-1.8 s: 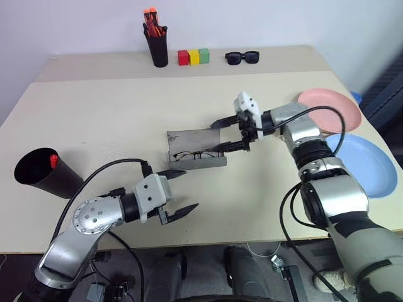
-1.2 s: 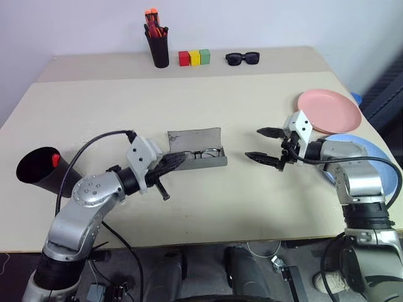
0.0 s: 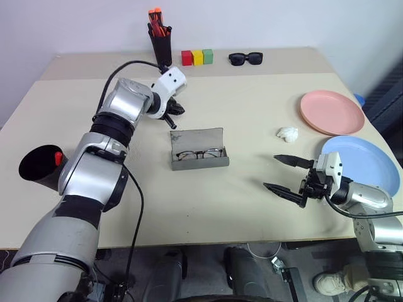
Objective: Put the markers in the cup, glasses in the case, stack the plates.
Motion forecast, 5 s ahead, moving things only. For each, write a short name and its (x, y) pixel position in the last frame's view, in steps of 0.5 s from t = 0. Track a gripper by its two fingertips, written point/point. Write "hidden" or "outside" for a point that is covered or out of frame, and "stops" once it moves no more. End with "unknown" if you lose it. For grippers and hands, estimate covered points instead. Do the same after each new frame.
grey glasses case: (198, 149) (198, 149) (199, 149) (201, 149) (200, 152) (201, 152) (201, 153) (201, 153) (201, 153) (200, 154) (201, 160)
left gripper: (183, 109)/(184, 112) (190, 128)/(192, 131) (197, 131)/(199, 134) (204, 124)/(206, 126) (200, 122)/(202, 125) (198, 122)/(199, 124) (196, 128)/(197, 131) (197, 139)/(199, 142) (194, 131)/(195, 133) (192, 127)/(194, 129) (200, 145)/(202, 147)
right gripper: (263, 184)/(273, 157) (261, 181)/(272, 154) (258, 177)/(270, 150) (256, 174)/(268, 147) (256, 174)/(268, 148) (254, 172)/(265, 146) (253, 173)/(264, 147) (253, 173)/(264, 147) (252, 172)/(263, 146) (253, 174)/(265, 148) (253, 174)/(265, 149)

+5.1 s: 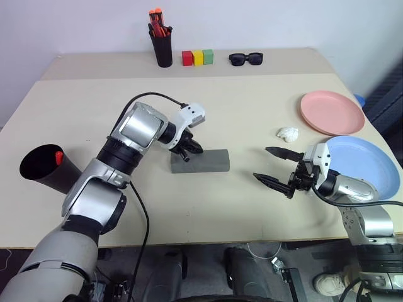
blue plate: (361, 167) (361, 167) (361, 167) (362, 168) (373, 163) (373, 120) (361, 100) (340, 112) (335, 111) stops
crumpled white tissue: (288, 135) (288, 135) (288, 135) (288, 135) (288, 135) (288, 135) (288, 135) (288, 135) (288, 135) (285, 135) (319, 99)
left gripper: (201, 149)/(203, 152) (208, 143)/(211, 146) (231, 140)/(237, 158) (254, 138)/(263, 169) (255, 148)/(259, 180) (253, 145)/(259, 177) (245, 141)/(254, 171) (238, 137)/(248, 166) (237, 138)/(247, 166) (234, 135)/(244, 164) (232, 134)/(243, 163)
right gripper: (253, 174)/(264, 148) (258, 167)/(275, 147) (290, 171)/(309, 156) (321, 176)/(343, 165) (336, 164)/(343, 161) (335, 126)/(340, 123) (322, 109)/(326, 105) (303, 120)/(310, 115) (285, 138)/(302, 128) (276, 140)/(291, 131) (314, 106)/(324, 99)

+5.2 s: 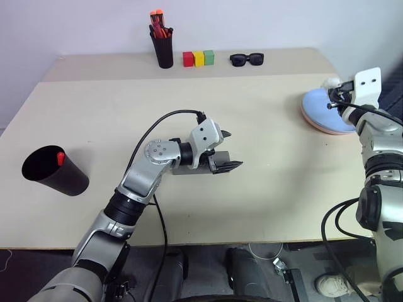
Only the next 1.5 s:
crumpled white tissue: (332, 85) (327, 101) (324, 111) (321, 118)
left gripper: (231, 134)/(243, 162) (206, 138)/(221, 163) (174, 143)/(194, 166) (140, 146)/(165, 164)
right gripper: (329, 92)/(338, 86) (317, 126)/(332, 115) (305, 158)/(326, 142) (296, 189)/(322, 169)

